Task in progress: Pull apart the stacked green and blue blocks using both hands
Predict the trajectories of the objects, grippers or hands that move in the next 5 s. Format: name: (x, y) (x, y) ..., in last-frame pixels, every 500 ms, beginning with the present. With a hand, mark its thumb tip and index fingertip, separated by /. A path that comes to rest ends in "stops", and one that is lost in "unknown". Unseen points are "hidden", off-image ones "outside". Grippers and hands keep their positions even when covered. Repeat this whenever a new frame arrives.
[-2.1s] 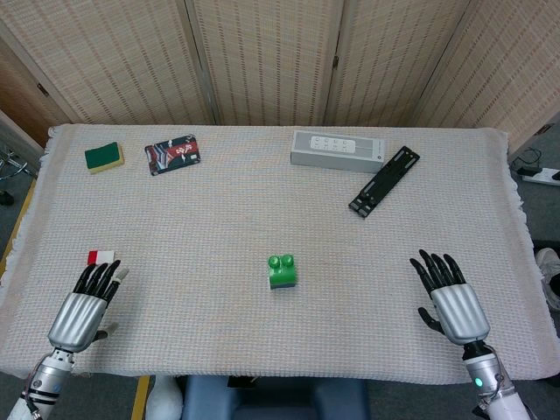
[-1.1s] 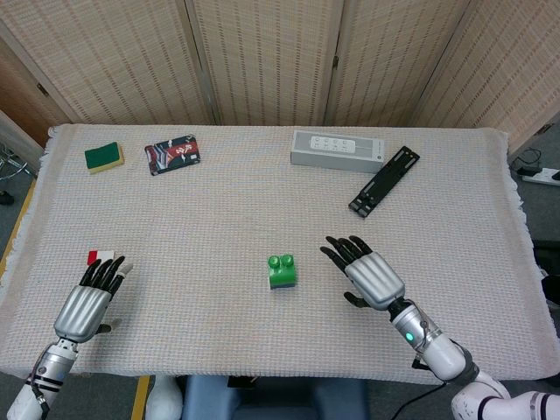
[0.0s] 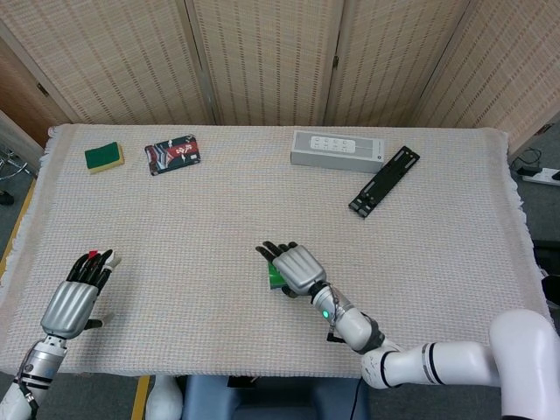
green toy block: (282, 270) (282, 270) (282, 272) (281, 272) (278, 270) (269, 268) (249, 283) (238, 295) (233, 299) (228, 300) (228, 300)
blue toy block: (283, 276) (283, 276) (283, 276) (281, 276) (278, 272) (268, 269) (248, 283) (236, 294) (230, 299) (224, 300) (224, 300)
left robot hand: (112, 315)/(121, 257) (111, 314)/(120, 256) (113, 315)/(121, 257) (113, 315)/(121, 257) (115, 315)/(122, 257) (125, 317)/(133, 259) (165, 322)/(179, 269) (193, 324)/(209, 273) (207, 322)/(223, 274) (213, 326)/(228, 279) (215, 323)/(229, 277)
right robot hand: (283, 288)/(256, 248) (283, 287)/(255, 249) (281, 287)/(256, 251) (279, 287)/(257, 256) (277, 284)/(263, 263) (267, 281)/(256, 260) (249, 297)/(235, 275) (237, 310)/(222, 287) (231, 314)/(217, 292) (226, 316)/(213, 293) (225, 316)/(212, 293)

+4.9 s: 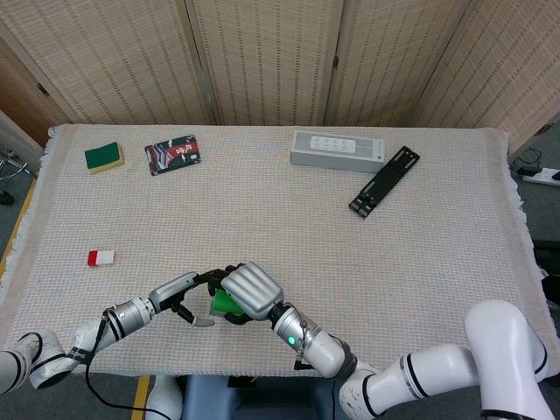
green toy block: (228, 300) (227, 300) (225, 299) (225, 295) (226, 294) (227, 293) (226, 292) (224, 292) (222, 292) (239, 281) (287, 270)
blue toy block: (224, 300) (222, 300) (221, 298) (220, 294) (219, 292) (219, 291) (218, 288) (216, 288) (215, 287) (209, 272) (173, 263)
left robot hand: (214, 323)/(229, 277) (218, 321)/(229, 277) (218, 316)/(229, 276) (219, 310)/(227, 274) (219, 308)/(226, 273) (218, 305)/(225, 272) (216, 304)/(223, 271) (215, 302)/(220, 269) (214, 301)/(219, 269) (205, 288)/(211, 255) (169, 278)/(174, 247)
right robot hand: (225, 316)/(213, 293) (224, 316)/(211, 293) (222, 314)/(210, 291) (221, 309)/(210, 288) (222, 308)/(210, 287) (223, 307)/(212, 285) (222, 306)/(211, 284) (219, 307)/(208, 284) (217, 306)/(206, 284) (235, 295)/(225, 272) (282, 283)/(273, 262)

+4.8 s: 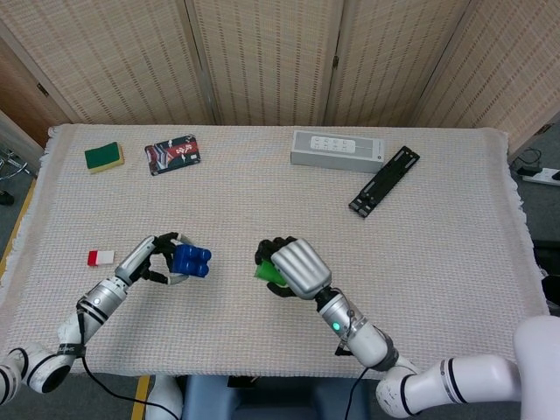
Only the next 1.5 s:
green toy block: (272, 271) (309, 269) (326, 272) (325, 278)
blue toy block: (191, 261) (146, 266) (146, 263) (170, 256)
left robot hand: (186, 276)/(193, 245) (143, 281)/(146, 250) (129, 285)/(129, 239) (132, 287)/(132, 231)
right robot hand: (268, 284)/(258, 262) (304, 282)/(295, 261) (322, 285)/(305, 250) (330, 283)/(306, 239)

